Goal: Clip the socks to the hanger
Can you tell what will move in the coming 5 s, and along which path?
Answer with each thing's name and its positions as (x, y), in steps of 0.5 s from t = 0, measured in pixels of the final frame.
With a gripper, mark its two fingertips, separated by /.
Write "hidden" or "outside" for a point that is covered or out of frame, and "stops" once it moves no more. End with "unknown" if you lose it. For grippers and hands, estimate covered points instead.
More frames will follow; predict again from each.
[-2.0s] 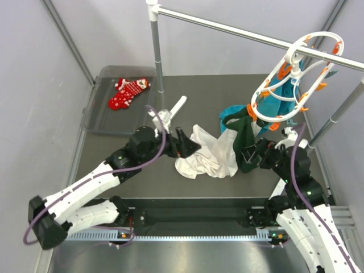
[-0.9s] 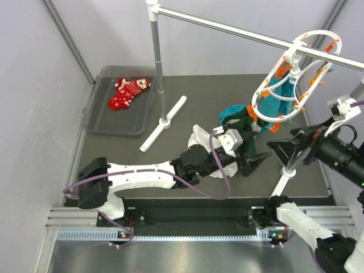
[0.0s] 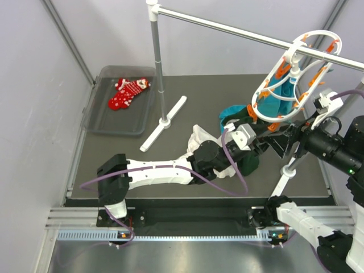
white round hanger with orange clips: (296, 77) (297, 78) (296, 77) (295, 74) (293, 72) (293, 71) stops
teal shirt: (264, 105) (264, 105) (264, 105) (264, 103) (264, 100) (263, 98) stops
robot's left gripper: (276, 124)/(281, 130) (279, 127)/(281, 131) (280, 128)/(283, 132) (278, 126)/(284, 133) (206, 127)/(226, 141) (115, 133)/(134, 124) (122, 93)/(131, 85) (142, 81)/(154, 75) (139, 81)/(151, 75) (132, 78)/(142, 72) (123, 75)/(135, 70)
robot's right gripper: (266, 135)/(280, 128) (270, 129)/(280, 122) (268, 125)/(278, 118) (271, 119)/(272, 118) (269, 120)/(270, 119) (267, 120)/(268, 120) (264, 121)/(265, 120) stops

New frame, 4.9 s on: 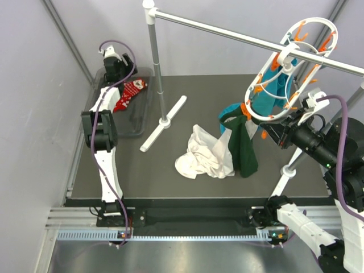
red snowflake Christmas sock: (126, 94) (127, 94) (127, 94) (127, 85) (135, 89) (165, 130) (199, 150) (223, 152) (229, 144) (230, 140) (231, 139)
white round hanger with orange clips: (291, 70) (291, 70) (291, 70) (290, 69) (290, 69) (288, 69) (286, 70) (286, 72) stops
robot's left gripper: (123, 72)/(134, 66) (132, 87)/(143, 83) (140, 88)/(141, 88) (130, 73)/(130, 73) (127, 81)/(127, 81) (160, 118)/(160, 118) (200, 145)/(200, 145) (220, 139)/(220, 139) (225, 135)/(225, 135) (222, 131)/(222, 131) (226, 130)/(226, 130)
robot's right gripper: (264, 122)/(265, 122) (264, 122)/(264, 122) (264, 122)/(264, 122) (263, 122)/(264, 121) (262, 121)/(263, 121) (260, 120)/(261, 120) (258, 121)/(259, 120) (257, 121)/(257, 120) (257, 120)/(257, 120) (255, 120)/(256, 120) (254, 120)/(254, 120)

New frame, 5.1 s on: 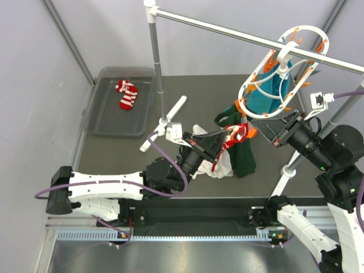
red snowflake Christmas sock: (231, 139) (231, 139) (235, 140) (237, 141) (239, 141) (241, 141) (247, 145) (257, 153) (266, 157) (279, 162) (290, 163)
white round hanger with orange clips: (283, 73) (283, 73) (283, 73) (284, 73) (286, 75) (290, 75) (293, 75) (301, 78) (309, 81) (317, 84) (325, 86)
green and white shirt: (219, 148) (219, 148) (219, 148) (219, 148) (219, 148) (220, 148) (221, 148) (224, 149) (226, 149) (227, 151) (229, 153)
teal shirt: (260, 96) (260, 96) (260, 96) (260, 96) (261, 98) (263, 99) (264, 100) (265, 102) (268, 104) (270, 106) (271, 107)
robot's left gripper: (226, 131)/(226, 131) (226, 131)/(226, 131) (229, 131)/(229, 131) (234, 131)/(234, 131) (235, 131)/(235, 131) (236, 131)/(236, 131) (232, 132)/(241, 134) (233, 142)/(246, 150) (258, 167)/(270, 188) (275, 180)/(281, 193) (282, 168)/(292, 184)
robot's right gripper: (254, 120)/(255, 120) (255, 121)/(255, 120) (255, 120)/(255, 120) (255, 120)/(255, 120) (255, 122)/(257, 121) (252, 123)/(259, 122) (253, 125)/(264, 123) (261, 132)/(278, 128) (263, 140)/(283, 133) (274, 141)/(296, 134) (287, 136)/(313, 135)

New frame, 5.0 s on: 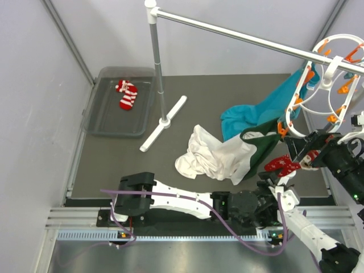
red snowflake Christmas sock: (291, 163) (293, 164) (288, 151) (268, 137) (249, 124) (226, 105) (230, 113) (239, 134) (274, 140) (272, 154) (268, 152)
white round hanger with orange clips: (326, 86) (329, 86) (328, 85) (322, 88) (312, 91) (300, 81) (295, 84) (297, 89) (310, 84) stops
green and white shirt: (229, 153) (231, 155) (230, 150) (227, 143) (223, 135) (208, 126) (211, 131) (215, 141) (224, 148) (221, 146) (221, 146)
teal shirt: (271, 107) (272, 108) (275, 107) (281, 108) (287, 112) (279, 115) (281, 115) (281, 114) (280, 107) stops
robot's left gripper: (283, 168)/(293, 185) (280, 167)/(292, 186) (249, 133)/(272, 145) (257, 129)/(257, 129) (229, 105)/(229, 105) (207, 85)/(207, 86) (203, 90)/(215, 94) (198, 108)/(208, 113) (225, 138)/(231, 147) (273, 167)/(282, 183) (272, 167)/(283, 181)
robot's right gripper: (287, 136)/(313, 136) (286, 138)/(313, 140) (285, 137)/(310, 139) (297, 133)/(319, 137) (286, 137)/(309, 137) (284, 143)/(308, 140) (283, 141)/(308, 138) (288, 143)/(315, 144) (297, 139)/(325, 146) (299, 148)/(326, 149) (305, 134)/(333, 136)

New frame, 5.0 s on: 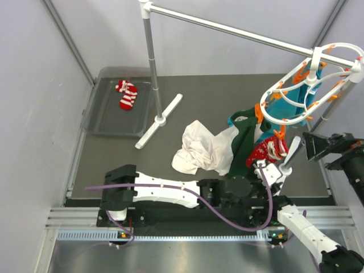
red snowflake Christmas sock: (268, 151) (267, 154) (265, 154) (258, 149) (250, 147) (243, 145) (237, 144) (232, 132) (229, 131) stops
white round hanger with orange clips: (311, 85) (311, 85) (310, 84) (300, 75) (290, 69) (287, 72) (283, 74) stops
green and white shirt: (221, 146) (221, 146) (220, 145) (217, 144) (215, 144) (213, 143) stops
teal shirt: (282, 108) (282, 108) (280, 108) (276, 102) (273, 98) (273, 100) (273, 103) (273, 105) (271, 105) stops
robot's left gripper: (271, 168)/(282, 182) (257, 162)/(268, 176) (249, 162)/(260, 175) (247, 162)/(258, 175) (240, 161)/(250, 173) (256, 162)/(267, 175) (265, 155)/(279, 168) (257, 135)/(270, 147) (248, 132)/(261, 144) (248, 134)/(261, 146) (248, 135)/(261, 147)
robot's right gripper: (307, 131)/(334, 133) (303, 103)/(319, 109) (296, 99)/(304, 104) (283, 95)/(286, 96) (266, 91)/(268, 92) (264, 94)/(274, 98) (290, 112)/(312, 112) (259, 124)/(276, 112) (243, 115)/(255, 104) (241, 113)/(250, 103) (242, 112)/(250, 104)

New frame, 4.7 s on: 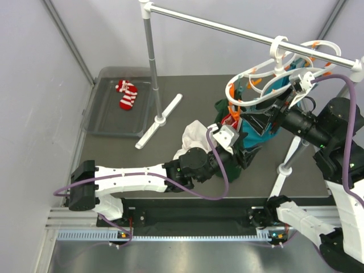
red snowflake Christmas sock: (228, 130) (228, 131) (223, 141) (222, 144) (226, 139) (227, 140) (226, 138) (225, 137) (223, 137) stops
robot's left gripper: (248, 134)/(261, 146) (248, 135)/(261, 147) (247, 137)/(259, 149) (247, 158)/(253, 179) (243, 181)/(242, 203) (193, 155)/(206, 170) (132, 148)/(150, 146) (113, 131)/(125, 118) (115, 98)/(124, 88) (119, 93)/(128, 86) (128, 96)/(129, 96)
robot's right gripper: (242, 112)/(250, 103) (243, 110)/(249, 105) (248, 106)/(249, 106) (250, 107)/(250, 107) (251, 108)/(251, 108) (253, 110)/(253, 109) (251, 109)/(252, 109) (250, 108)/(250, 108) (247, 107)/(247, 107) (244, 107)/(244, 107) (243, 107)/(244, 107)

